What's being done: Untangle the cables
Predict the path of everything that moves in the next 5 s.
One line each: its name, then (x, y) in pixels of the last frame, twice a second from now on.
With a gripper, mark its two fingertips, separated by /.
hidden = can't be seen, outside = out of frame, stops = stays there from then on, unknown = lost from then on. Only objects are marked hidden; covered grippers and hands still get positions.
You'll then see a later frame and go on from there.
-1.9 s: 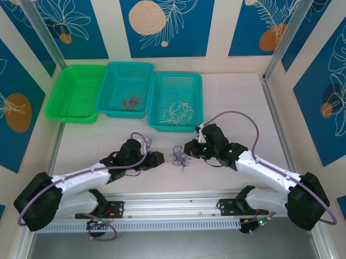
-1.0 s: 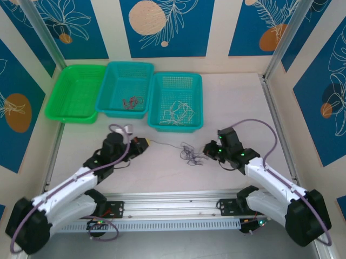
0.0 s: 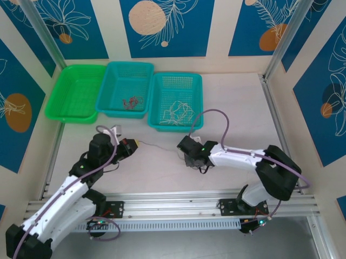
thin dark purple cable: (172, 152) (159, 151) (165, 160) (167, 160) (168, 160) (170, 160) (169, 157) (160, 148) (156, 155) (153, 157) (148, 157)
thin dark purple cable: (196, 161) (196, 160) (191, 163) (191, 163) (191, 163) (191, 163) (186, 161) (174, 151) (166, 157) (164, 159) (168, 160)
thin dark purple cable: (198, 161) (199, 162) (194, 163) (194, 163) (194, 163) (193, 164) (189, 162) (179, 152) (168, 158) (166, 160) (170, 161)
robot's left gripper: (138, 142)/(138, 142) (113, 143)/(113, 143) (116, 155)/(122, 152) (151, 145)/(156, 148) (175, 155)/(179, 158) (176, 159)/(179, 162) (175, 160)/(175, 160) (142, 146)/(142, 146) (143, 154)/(143, 154) (143, 156)/(143, 156) (134, 156)/(134, 156)
robot's right gripper: (190, 158)/(197, 157) (210, 158)/(211, 158) (190, 150)/(197, 150) (188, 150)/(194, 150) (193, 151)/(200, 151) (190, 154)/(197, 154) (186, 158)/(189, 158) (213, 159)/(214, 160) (174, 151)/(184, 150) (152, 152)/(164, 152) (165, 153)/(165, 153)

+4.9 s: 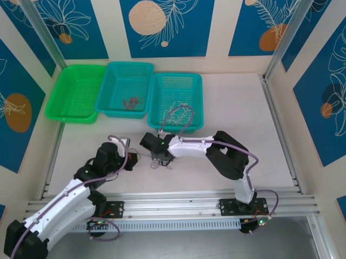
thin dark purple cable: (148, 156) (150, 158) (152, 159) hidden hidden (80, 84) (89, 89) stops
thin dark purple cable: (161, 161) (198, 159) (222, 159) (202, 167) (204, 166) (204, 166) (202, 165) (196, 162) (191, 160) (194, 160) (200, 160)
thin dark purple cable: (163, 161) (199, 158) (224, 158) (204, 164) (205, 163) (206, 163) (203, 162) (198, 160) (193, 157) (196, 157) (202, 158)
robot's left gripper: (137, 155)/(137, 155) (120, 155)/(120, 155) (118, 150)/(118, 150) (101, 72)/(101, 72) (63, 40)/(63, 40) (70, 73)/(80, 67) (88, 65)/(99, 60) (162, 132)/(169, 134) (179, 158)/(184, 159) (183, 163)/(183, 163) (170, 154)/(170, 154)
robot's right gripper: (161, 153)/(164, 154) (205, 153)/(206, 153) (237, 153)/(237, 153) (210, 157)/(210, 157) (214, 157)/(214, 157) (215, 158)/(215, 158) (212, 156)/(212, 156) (201, 151)/(201, 151) (198, 151)/(198, 151) (201, 151)/(201, 151) (221, 148)/(221, 148)

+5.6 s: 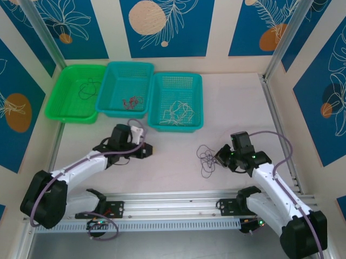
thin dark purple cable: (207, 161) (193, 149) (187, 146) (192, 143) (178, 154) (173, 159) (170, 161) (164, 160) (163, 158) (164, 158) (158, 145)
thin dark purple cable: (209, 160) (196, 147) (190, 144) (197, 140) (182, 153) (175, 158) (172, 159) (168, 159) (167, 158) (169, 160) (174, 151)
robot's left gripper: (153, 150)/(154, 150) (169, 151)/(173, 165) (178, 146)/(182, 163) (182, 149)/(183, 149) (173, 146)/(173, 146) (169, 153)/(169, 153) (165, 155)/(165, 155) (159, 153)/(159, 153) (159, 154)/(159, 154) (156, 146)/(156, 146) (126, 123)/(126, 123)
robot's right gripper: (217, 157)/(217, 157) (203, 135)/(203, 136) (193, 132)/(193, 132) (201, 129)/(201, 129) (212, 156)/(216, 158) (193, 151)/(201, 152) (174, 149)/(182, 151) (171, 148)/(179, 150) (169, 162)/(177, 157) (159, 150)/(165, 146) (184, 144)/(184, 144)

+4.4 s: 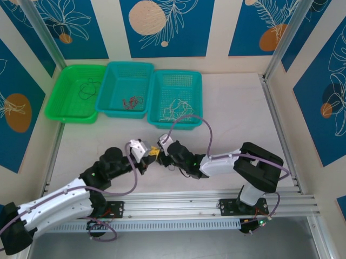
thin dark purple cable: (165, 160) (159, 146) (157, 135) (160, 136) (162, 148) (168, 150) (187, 147) (195, 145) (190, 144) (166, 143) (126, 139)
thin dark purple cable: (169, 161) (173, 152) (190, 142) (222, 142) (221, 143) (211, 134) (210, 123) (210, 114) (212, 110) (226, 114) (249, 121)
robot's left gripper: (159, 150)/(159, 150) (128, 123)/(128, 123) (111, 126)/(111, 126) (97, 134)/(97, 134) (106, 152)/(110, 151) (115, 151)/(127, 147) (163, 149)/(172, 163) (192, 140)/(201, 156) (207, 137)/(209, 141) (180, 136)/(180, 136) (119, 120)/(119, 120)
robot's right gripper: (156, 151)/(162, 146) (181, 144)/(182, 143) (216, 140)/(216, 140) (263, 148)/(263, 148) (255, 132)/(255, 132) (228, 115)/(229, 115) (225, 96)/(225, 96) (226, 86)/(226, 86) (228, 80)/(228, 80) (264, 87)/(264, 87) (287, 104)/(287, 104)

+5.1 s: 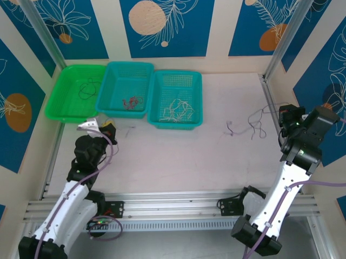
thin dark purple cable: (118, 138) (114, 123) (89, 92) (84, 89) hidden hidden (89, 97) stops
thin dark purple cable: (254, 122) (221, 142) (206, 153) (205, 156) (206, 155) (207, 152) (206, 148) (193, 144) (198, 139) (159, 139) (123, 112)
robot's left gripper: (112, 122)/(112, 122) (104, 101)/(104, 101) (78, 48)/(78, 48) (71, 63)/(71, 63) (67, 91)/(80, 81) (99, 72)/(114, 70) (177, 121)/(185, 134) (192, 139)/(196, 145) (181, 131)/(181, 131) (143, 123)/(143, 123) (119, 79)/(119, 79)
robot's right gripper: (284, 107)/(284, 107) (251, 122)/(251, 122) (227, 144)/(227, 144) (227, 145)/(227, 145) (229, 145)/(229, 146) (227, 143)/(227, 143) (218, 132)/(218, 132) (207, 125)/(207, 125) (224, 127)/(224, 127) (230, 119)/(230, 119) (206, 123)/(210, 124)

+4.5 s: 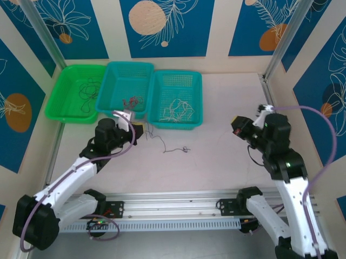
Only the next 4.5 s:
thin dark purple cable: (162, 141) (126, 113) (101, 82) (92, 84) (88, 88) (76, 87) (79, 95) (82, 98) hidden (84, 99)
robot's left gripper: (143, 125)/(143, 125) (122, 84)/(122, 84) (72, 40)/(72, 40) (61, 57)/(61, 57) (60, 74)/(60, 74) (31, 17)/(31, 17) (64, 70)/(65, 70) (66, 87)/(79, 78) (105, 103)/(124, 104) (107, 132)/(127, 136)
robot's right gripper: (234, 119)/(234, 119) (208, 121)/(213, 123) (193, 128)/(200, 128) (195, 126)/(203, 127) (195, 126)/(203, 127) (191, 124)/(200, 125) (189, 125)/(198, 126) (193, 124)/(202, 125) (216, 124)/(234, 129) (227, 126)/(245, 131)

